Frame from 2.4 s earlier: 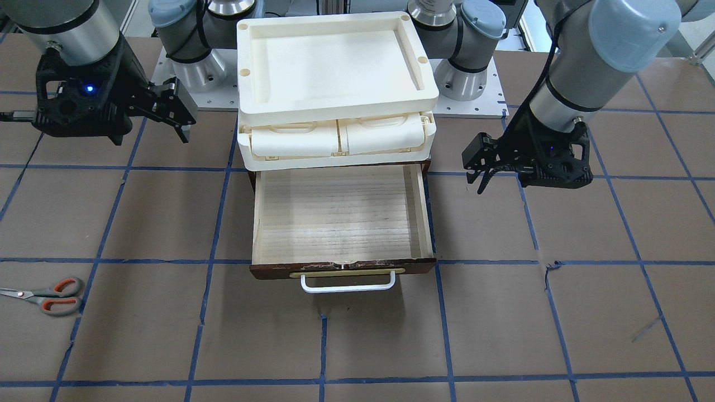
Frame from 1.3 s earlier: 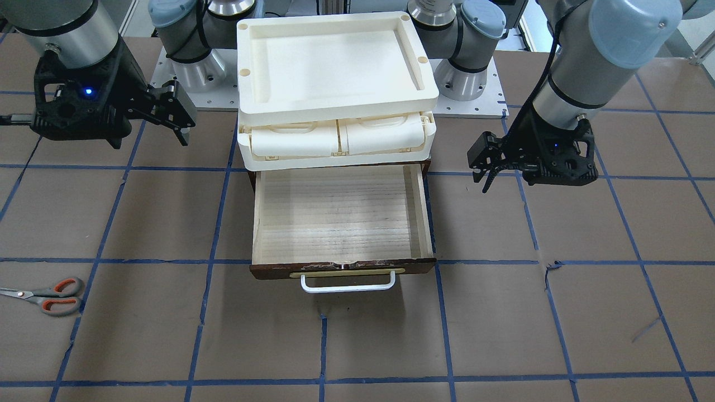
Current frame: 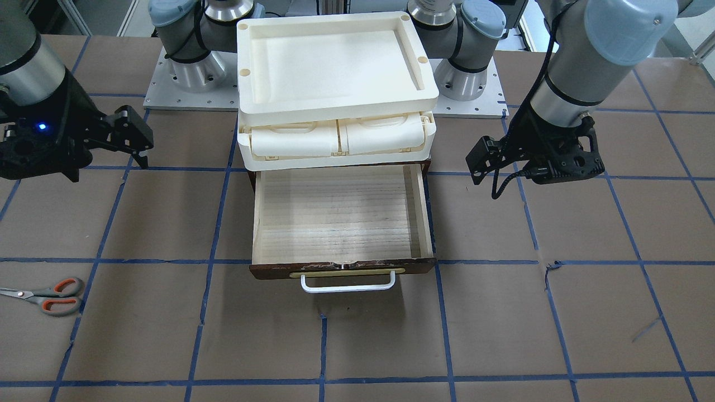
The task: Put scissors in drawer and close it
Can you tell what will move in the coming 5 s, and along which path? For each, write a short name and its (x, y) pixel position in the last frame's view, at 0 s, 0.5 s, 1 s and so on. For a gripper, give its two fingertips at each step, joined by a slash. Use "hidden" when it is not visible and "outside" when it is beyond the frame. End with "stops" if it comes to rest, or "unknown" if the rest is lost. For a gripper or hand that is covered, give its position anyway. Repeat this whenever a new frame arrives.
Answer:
orange and grey scissors: (39, 296) (39, 296) (39, 296) (39, 296) (39, 296) (39, 296) (39, 296) (40, 293) (40, 290) (78, 280) (117, 269)
robot's right gripper: (144, 164)/(80, 176) (119, 181)/(59, 204) (74, 209)/(21, 242) (34, 236)/outside (21, 261)/outside (27, 271)/(5, 314) (44, 267)/(27, 308) (41, 274)/(27, 309) (35, 286)/(30, 299) (19, 287)/(12, 302) (77, 274)/(72, 289)

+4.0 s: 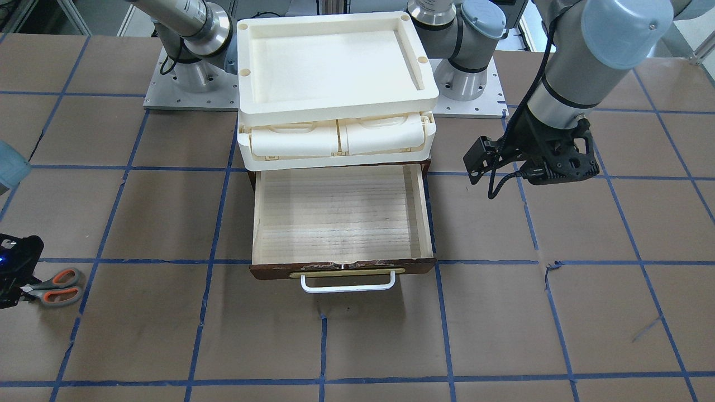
orange and grey scissors: (40, 290) (78, 280) (117, 269) (212, 245) (294, 227) (331, 223) (344, 222) (346, 224) stops
robot's right gripper: (35, 286)/(30, 299) (19, 287)/(12, 302) (77, 274)/(72, 289) (212, 242)/(211, 257) (293, 218)/(293, 232) (327, 217)/(329, 230) (345, 215)/(346, 228) (345, 217)/(346, 230) (341, 223)/(342, 236) stops

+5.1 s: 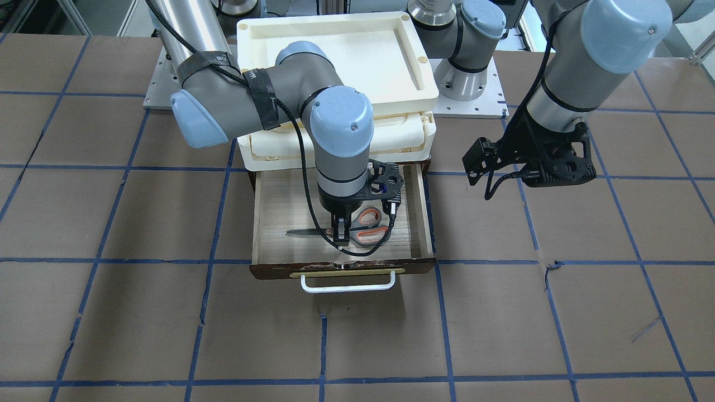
robot's right gripper: (341, 217)/(341, 238) (328, 208)/(314, 246) (270, 198)/(227, 233) (216, 166)/(157, 187) (205, 143)/(141, 150) (191, 134)/(127, 136) (178, 138)/(116, 139) (181, 132)/(121, 133) (180, 122)/(120, 122) (165, 119)/(100, 115) (163, 137)/(96, 132)

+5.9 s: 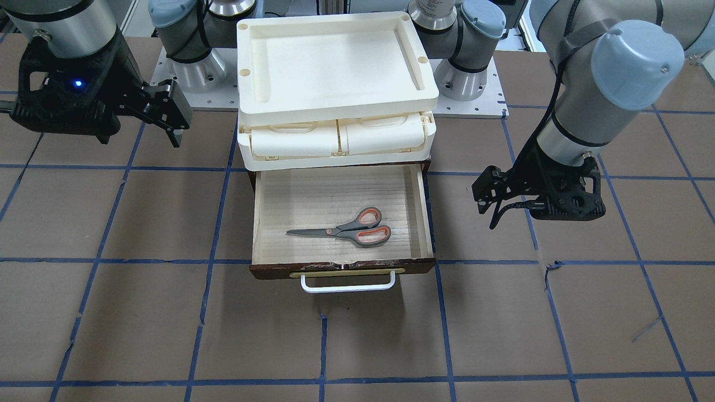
orange and grey scissors: (346, 229) (346, 229) (346, 229) (346, 229) (347, 227) (347, 225) (348, 216) (347, 204) (346, 191) (344, 181) hidden
wooden drawer with white handle: (342, 223) (342, 223) (342, 223) (342, 223) (342, 222) (342, 220) (344, 213) (343, 204) (341, 195) (341, 187) (340, 181)
robot's left gripper: (531, 210)/(482, 209) (512, 260)/(464, 254) (501, 297)/(456, 294) (479, 297)/(437, 297) (462, 274)/(423, 276) (453, 260)/(415, 262) (447, 246)/(410, 249) (446, 231)/(409, 235) (444, 214)/(407, 217) (440, 202)/(404, 206) (431, 183)/(394, 185)

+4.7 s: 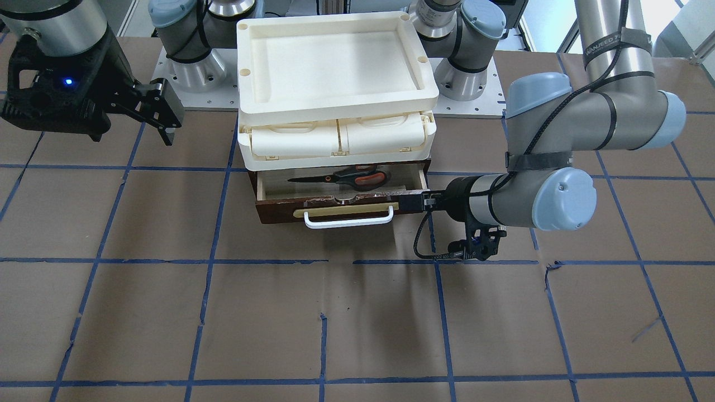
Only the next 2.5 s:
robot's left gripper: (438, 196)/(401, 200) (429, 176)/(392, 179) (425, 168)/(388, 170) (436, 202)/(397, 202) (494, 224)/(447, 222) (529, 195)/(478, 194)

